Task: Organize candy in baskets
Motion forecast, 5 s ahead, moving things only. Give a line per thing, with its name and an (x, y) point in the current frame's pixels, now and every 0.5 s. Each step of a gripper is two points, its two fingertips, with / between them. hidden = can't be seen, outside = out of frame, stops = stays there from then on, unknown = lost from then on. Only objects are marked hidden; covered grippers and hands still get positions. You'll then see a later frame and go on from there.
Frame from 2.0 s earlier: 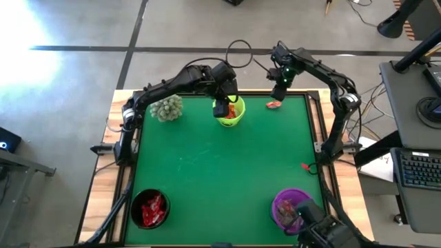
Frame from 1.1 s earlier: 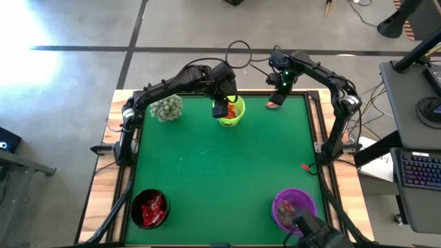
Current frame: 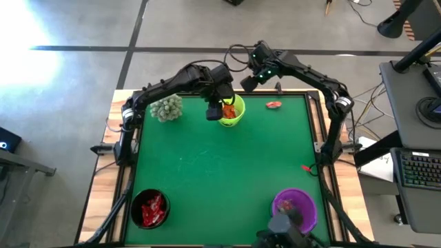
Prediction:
robot's left gripper: (220, 99)/(221, 106) (214, 100)/(214, 106) (211, 99)/(211, 106) (211, 98)/(210, 105) (211, 98)/(210, 104) (210, 95)/(209, 101) (211, 93)/(210, 100) (211, 93)/(210, 99) (211, 92)/(210, 98) (208, 91)/(207, 97) (207, 90)/(207, 97)
robot's right gripper: (248, 84)/(253, 80) (244, 83)/(250, 80) (244, 86)/(250, 82) (271, 74)/(276, 69) (283, 67)/(287, 63) (282, 71)/(284, 67) (287, 73)/(289, 69) (282, 83)/(285, 79) (272, 91)/(277, 86) (269, 103)/(273, 98) (274, 109)/(279, 104)

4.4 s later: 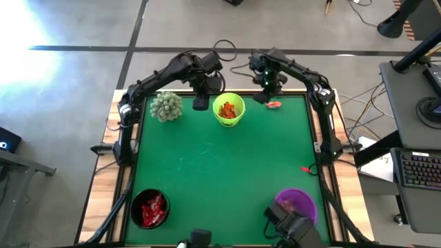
robot's left gripper: (208, 92)/(208, 98) (207, 90)/(207, 97) (207, 91)/(207, 97) (205, 92)/(204, 98) (201, 90)/(201, 96) (201, 90)/(201, 96) stops
robot's right gripper: (268, 102)/(273, 97) (274, 108)/(279, 103) (269, 109)/(274, 104) (248, 103)/(255, 101) (238, 86)/(245, 86) (243, 86)/(249, 89) (238, 78)/(245, 79) (252, 79)/(259, 77) (265, 78)/(271, 75) (274, 74)/(279, 70) (269, 80)/(274, 77)

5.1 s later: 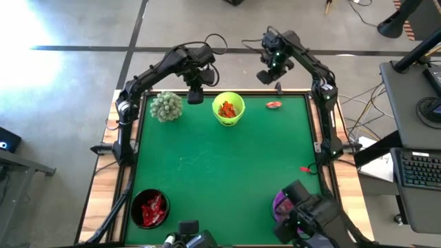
robot's right gripper: (268, 83)/(274, 80) (264, 89)/(270, 86) (268, 89)/(274, 85) (268, 96)/(273, 93) (270, 99)/(275, 95) (271, 103)/(276, 99) (274, 106)/(278, 102) (273, 102)/(278, 98) (272, 92)/(276, 87) stops

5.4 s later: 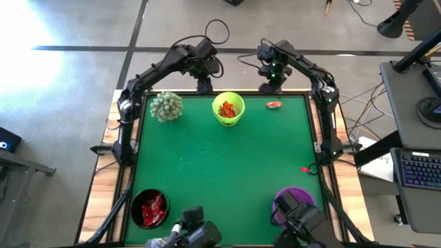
purple bucket: (295, 210) (295, 210) (295, 210) (295, 210) (297, 209) (300, 208) (304, 207) stops
robot's left gripper: (207, 75)/(208, 81) (207, 69)/(208, 76) (202, 65)/(204, 72) (201, 65)/(203, 71) (201, 65)/(203, 71) (200, 66)/(202, 72) stops
robot's right gripper: (271, 94)/(276, 89) (258, 101)/(263, 97) (229, 85)/(235, 84) (237, 81)/(244, 82) (239, 78)/(245, 81) (247, 84)/(253, 86) (257, 88)/(264, 90) (255, 92)/(262, 93) (248, 87)/(254, 90) (240, 100)/(247, 101) (258, 90)/(266, 90)

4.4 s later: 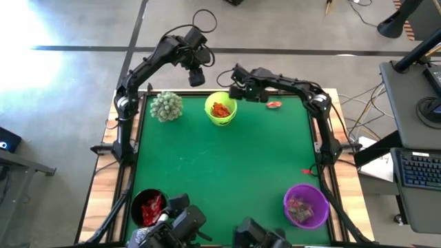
robot's right gripper: (242, 98)/(249, 99) (253, 91)/(261, 90) (259, 97)/(267, 96) (262, 102)/(269, 101) (263, 106)/(270, 104) (263, 107)/(269, 105) (263, 109)/(267, 108) (262, 108)/(268, 106) (264, 106)/(270, 105) stops

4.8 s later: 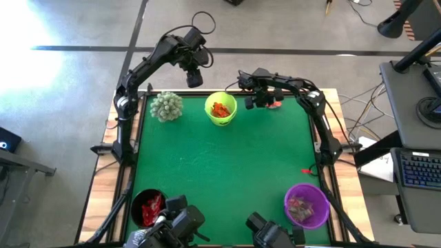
orange wrapped candy: (274, 105) (270, 107) (266, 109) stops
robot's right gripper: (266, 106)/(268, 106) (267, 106)/(267, 106) (261, 109)/(261, 109) (252, 111)/(252, 111) (255, 106)/(256, 106) (258, 105)/(261, 104) (261, 105)/(264, 104) (258, 109)/(263, 108) (259, 109)/(265, 107) (261, 112)/(267, 110) (262, 113)/(265, 112)

